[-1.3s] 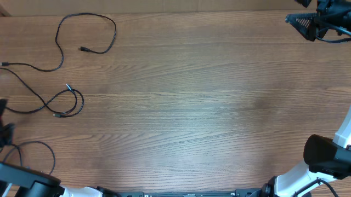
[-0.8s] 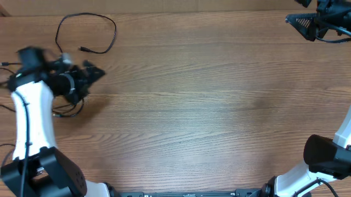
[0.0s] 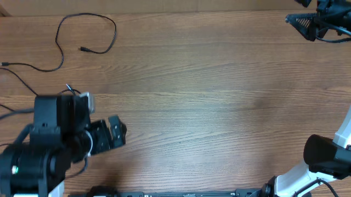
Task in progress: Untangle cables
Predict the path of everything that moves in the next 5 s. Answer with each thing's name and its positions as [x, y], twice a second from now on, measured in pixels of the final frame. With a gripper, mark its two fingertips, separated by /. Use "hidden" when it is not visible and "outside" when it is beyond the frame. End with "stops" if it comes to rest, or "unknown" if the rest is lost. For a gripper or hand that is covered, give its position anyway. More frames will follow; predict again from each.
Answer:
robot's left gripper: [93, 140]/[124, 128] [93, 148]/[124, 135] [101, 134]/[131, 131] [107, 124]/[136, 128] [101, 116]/[131, 118] [97, 112]/[127, 114] [92, 116]/[122, 115] stops
robot's right gripper: outside/[287, 16] outside/[287, 16] outside/[287, 16] outside/[287, 16] outside/[287, 16] outside/[287, 16] outside/[287, 16] outside/[287, 16] outside/[287, 16] outside/[287, 16] outside/[312, 16]

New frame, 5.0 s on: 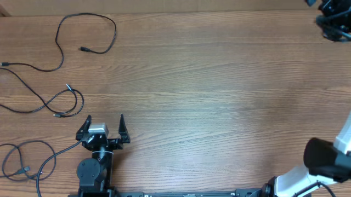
robot's right gripper: outside/[316, 17] outside outside [287, 103]/[331, 101] [269, 108]/[305, 105] [263, 110]/[297, 107] [256, 110]/[288, 106] [252, 111]/[282, 107] stops

